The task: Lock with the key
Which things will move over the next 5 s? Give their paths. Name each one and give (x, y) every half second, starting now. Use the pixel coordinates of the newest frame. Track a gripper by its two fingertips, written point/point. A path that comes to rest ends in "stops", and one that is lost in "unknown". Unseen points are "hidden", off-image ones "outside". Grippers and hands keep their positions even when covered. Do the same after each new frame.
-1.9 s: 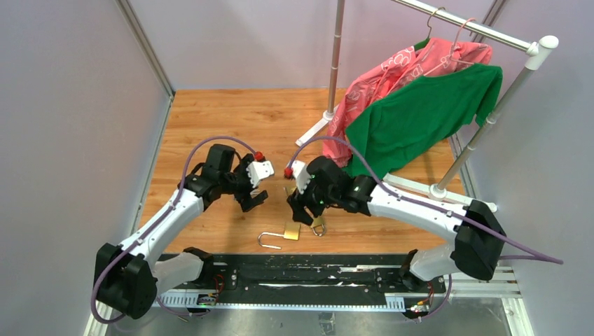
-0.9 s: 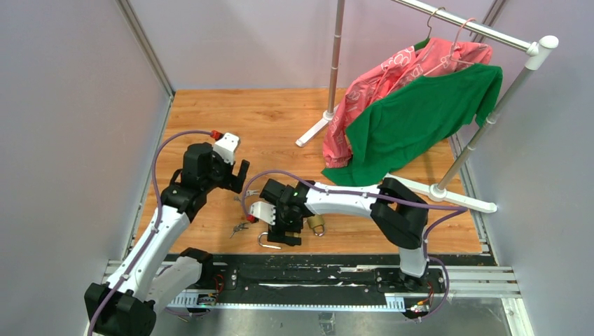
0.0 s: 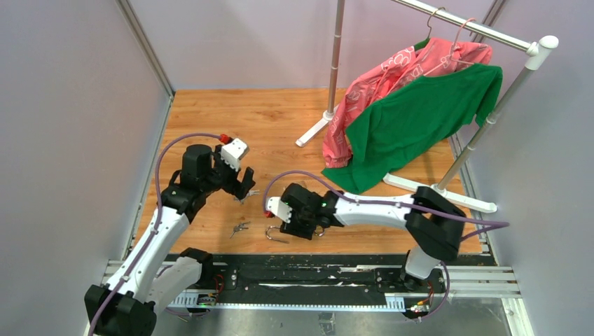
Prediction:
long-shackle brass padlock: (287, 231) (289, 212) (290, 200) (291, 200) (291, 197) (291, 191) (299, 173) (308, 161) (310, 158) stops
robot's left gripper: (236, 167)/(255, 182) (265, 190)/(267, 213) (278, 184)/(274, 207) (279, 194)/(277, 200) (277, 193)/(277, 194) (278, 187)/(278, 188) (287, 164)/(287, 164) (291, 151)/(291, 151) (293, 151)/(293, 151) (294, 150)/(294, 151) (296, 156)/(296, 156)
robot's right gripper: (298, 233)/(301, 218) (297, 216)/(302, 201) (300, 209)/(304, 194) (300, 210)/(304, 195) (298, 209)/(300, 194) (292, 209)/(297, 187) (303, 196)/(312, 173) (310, 177)/(319, 153) (315, 164)/(316, 160) (311, 167)/(313, 160) (312, 172)/(312, 168)

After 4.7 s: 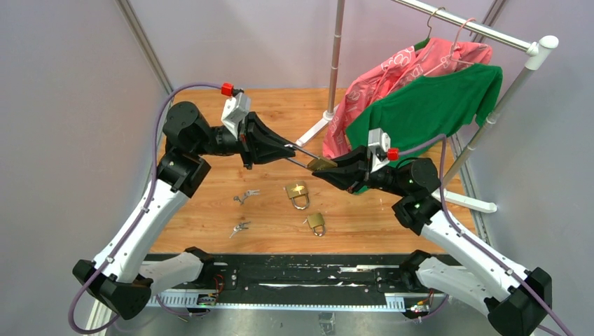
long-shackle brass padlock: (313, 160) (314, 160) (316, 160) (316, 157) (323, 146) (328, 129) (331, 126) (336, 127) (340, 129) (345, 135) (349, 133)
robot's left gripper: (295, 151)/(295, 151) (297, 159)/(297, 160) (299, 159)/(299, 159) (302, 152)/(302, 152) (314, 138)/(314, 138) (318, 125)/(318, 126) (318, 120)/(318, 120) (322, 122)/(322, 122) (326, 128)/(326, 128) (332, 133)/(332, 133) (336, 133)/(336, 133)
robot's right gripper: (314, 167)/(315, 164) (313, 175)/(312, 170) (314, 171)/(314, 167) (315, 166)/(316, 161) (324, 153)/(326, 149) (326, 135)/(328, 130) (328, 125)/(329, 121) (317, 128)/(319, 124) (321, 134)/(323, 129) stops

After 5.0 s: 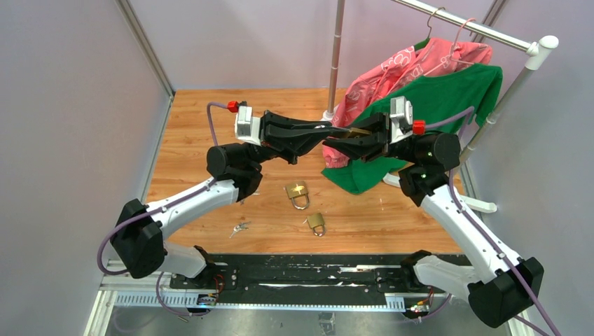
long-shackle brass padlock: (349, 133) (353, 132) (355, 132) (333, 156) (310, 180) (299, 193) (294, 193) (293, 195) (288, 204) (280, 217) (280, 216)
robot's left gripper: (336, 134)/(336, 134) (339, 133)/(339, 133) (345, 131)/(345, 132) (332, 148)/(332, 148) (303, 182)/(303, 182) (293, 194)/(293, 194) (286, 193)/(286, 194) (283, 198)/(283, 198) (278, 206)/(278, 206) (274, 216)/(274, 216) (273, 214)/(273, 214)
robot's right gripper: (321, 138)/(321, 132) (322, 137)/(323, 131) (329, 137)/(329, 131) (322, 155)/(324, 151) (304, 196)/(306, 191) (294, 209)/(296, 204) (287, 207)/(288, 201) (288, 205)/(291, 197) (290, 208)/(292, 199) (291, 197)/(293, 188) (286, 208)/(289, 195)

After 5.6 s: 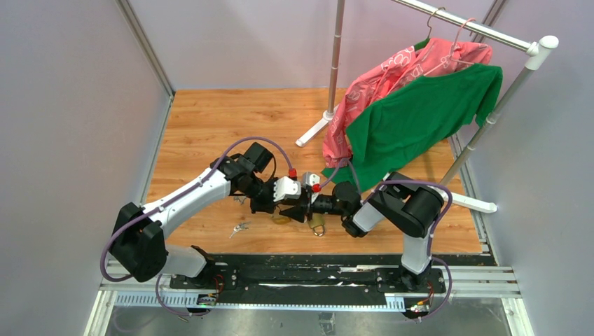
robot's right gripper: (279, 212)/(280, 203) (277, 210)/(277, 210) (281, 208)/(281, 208) (283, 208)/(283, 208) (285, 206)/(285, 206) (287, 220)/(289, 199) (282, 220)/(282, 205) (279, 219)/(280, 216) (281, 216)/(281, 213) (282, 215)/(283, 212) (288, 212)/(289, 209)

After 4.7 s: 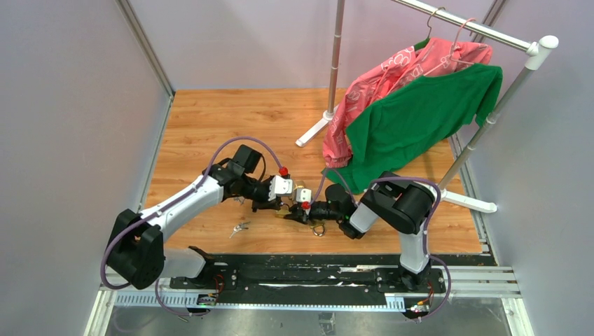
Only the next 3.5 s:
long-shackle brass padlock: (284, 211) (289, 209) (299, 205) (310, 203) (304, 196) (297, 188) (290, 199) (281, 214)
robot's left gripper: (280, 209)/(280, 209) (286, 209)/(286, 209) (296, 205)/(296, 205) (307, 203)/(307, 203) (288, 194)/(288, 215) (244, 156)/(258, 180) (211, 169)/(237, 180) (201, 169)/(229, 176)
robot's right gripper: (284, 215)/(284, 212) (289, 212)/(290, 209) (297, 209)/(298, 206) (308, 208)/(309, 205) (307, 206)/(308, 204) (298, 195)/(300, 193) (293, 213)/(295, 211) (304, 193)/(316, 187)

